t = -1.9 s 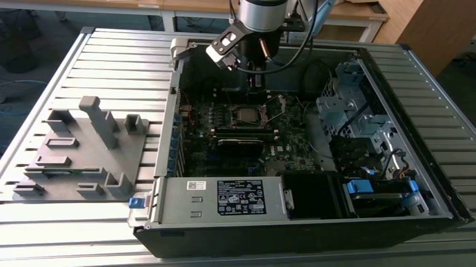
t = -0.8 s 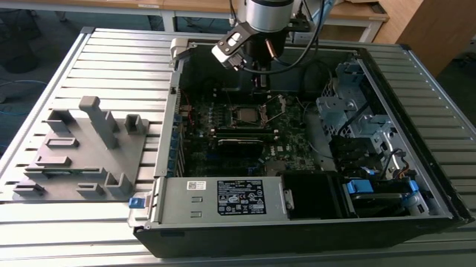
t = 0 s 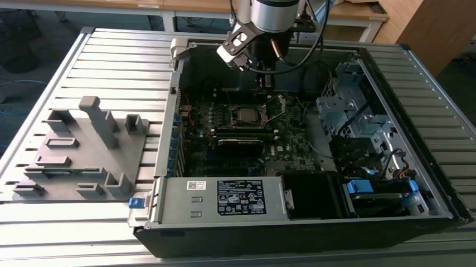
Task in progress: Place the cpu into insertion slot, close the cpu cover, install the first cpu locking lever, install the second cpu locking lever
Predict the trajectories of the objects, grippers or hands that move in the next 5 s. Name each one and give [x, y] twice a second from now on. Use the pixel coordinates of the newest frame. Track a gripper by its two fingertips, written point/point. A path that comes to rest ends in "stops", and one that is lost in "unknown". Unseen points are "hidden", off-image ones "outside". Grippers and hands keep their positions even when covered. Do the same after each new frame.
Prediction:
gripper: [261, 99]/[261, 99] [262, 99]/[262, 99] [264, 99]/[264, 99] [267, 99]/[267, 99] [276, 99]/[276, 99] [283, 99]/[283, 99] [287, 99]/[287, 99] [292, 99]/[292, 99] [295, 99]/[295, 99] [295, 101]/[295, 101] [294, 103]/[294, 103]

